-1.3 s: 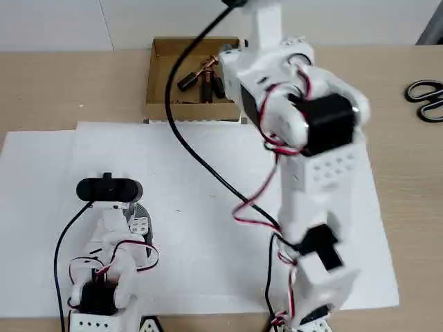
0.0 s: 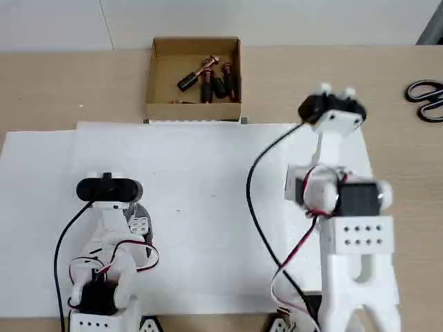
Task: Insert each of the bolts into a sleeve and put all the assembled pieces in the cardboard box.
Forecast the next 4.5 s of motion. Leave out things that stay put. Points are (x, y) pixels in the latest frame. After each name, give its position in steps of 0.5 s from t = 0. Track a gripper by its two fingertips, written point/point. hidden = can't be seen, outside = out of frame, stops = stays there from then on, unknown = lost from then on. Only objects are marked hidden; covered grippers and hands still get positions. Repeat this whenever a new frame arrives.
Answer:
right gripper: (299, 151)/(309, 151) (293, 187)/(302, 187) (290, 210)/(298, 210) (290, 214)/(299, 214) stops

